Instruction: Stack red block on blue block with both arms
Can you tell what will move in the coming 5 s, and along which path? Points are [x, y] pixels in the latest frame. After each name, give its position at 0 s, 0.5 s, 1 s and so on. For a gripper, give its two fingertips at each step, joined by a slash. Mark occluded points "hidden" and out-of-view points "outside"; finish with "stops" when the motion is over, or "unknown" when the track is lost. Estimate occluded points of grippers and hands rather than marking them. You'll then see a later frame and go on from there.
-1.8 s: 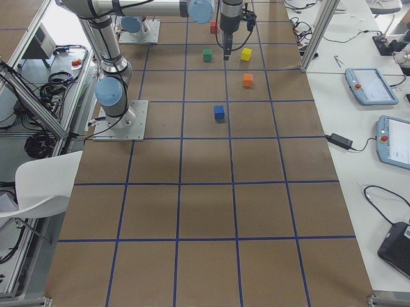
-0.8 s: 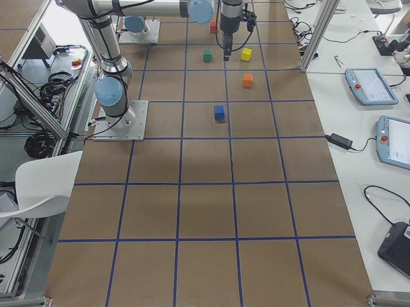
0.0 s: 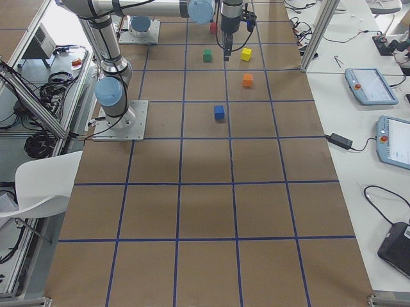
red block: [214, 28] [216, 26] [217, 26] hidden hidden hidden [217, 72] [216, 74] [214, 77] stops
left gripper: [215, 26]/[215, 20] [216, 27]/[216, 23] [216, 28]/[216, 24] outside outside outside [215, 75]/[215, 70] outside outside outside outside

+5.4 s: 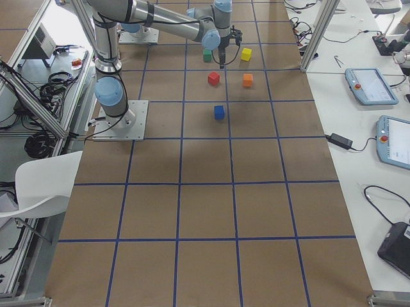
red block: [213, 78] [213, 78] [213, 78] [213, 79] [216, 81] [218, 91] [220, 101] [221, 104] stops
right gripper: [222, 69]/[222, 63] [220, 73]/[219, 67] [217, 78]/[216, 72] [217, 81]/[214, 75] [219, 83]/[216, 78] [221, 93]/[219, 88] [224, 103]/[222, 98] [224, 107]/[222, 100] [223, 109]/[222, 100] [226, 104]/[225, 96] [229, 98]/[228, 90]

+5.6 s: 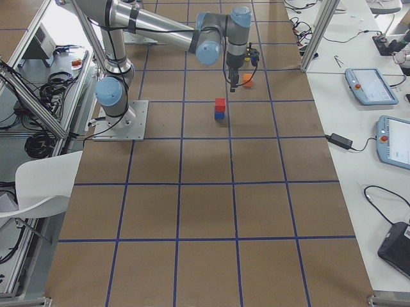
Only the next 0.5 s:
right gripper: [233, 92]/[232, 84] [226, 60]/[226, 53]

